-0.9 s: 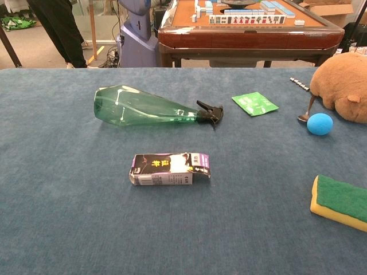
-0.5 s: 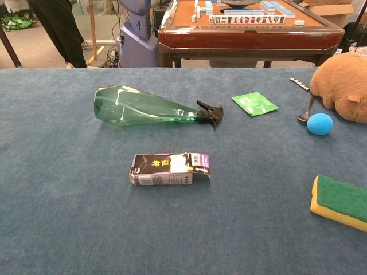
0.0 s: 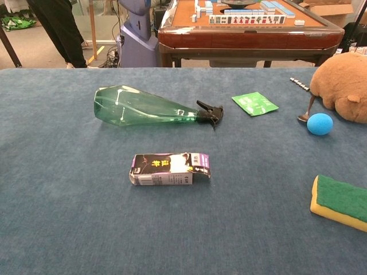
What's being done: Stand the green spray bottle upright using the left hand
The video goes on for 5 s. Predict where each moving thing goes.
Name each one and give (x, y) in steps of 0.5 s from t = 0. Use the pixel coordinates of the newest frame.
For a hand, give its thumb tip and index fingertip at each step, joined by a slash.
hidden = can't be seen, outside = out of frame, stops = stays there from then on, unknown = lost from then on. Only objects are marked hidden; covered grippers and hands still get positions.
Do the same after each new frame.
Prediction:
green spray bottle: (151, 109) (151, 109) (151, 109) (151, 109) (146, 108) (123, 105) (101, 114) (98, 116) (98, 116) (96, 116) (95, 109)
left robot hand: outside (51, 105)/(75, 49) (93, 113)/(118, 64) (118, 120)/(144, 77) (114, 122)/(138, 85) (83, 116)/(113, 83) (62, 123)/(98, 89) (88, 125)/(115, 99) (105, 128)/(123, 107) (109, 130)/(123, 112) (107, 123)/(121, 104)

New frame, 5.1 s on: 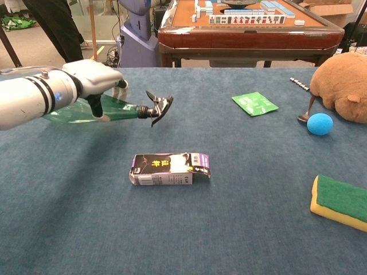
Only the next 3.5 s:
green spray bottle: (96, 106) (105, 77) (102, 74) (93, 77) (83, 79) stops
left robot hand: (108, 119)/(122, 100) (119, 70)/(119, 45) (108, 59)/(102, 39) (92, 62)/(82, 38) (72, 67)/(64, 36) (57, 73)/(60, 33) outside outside

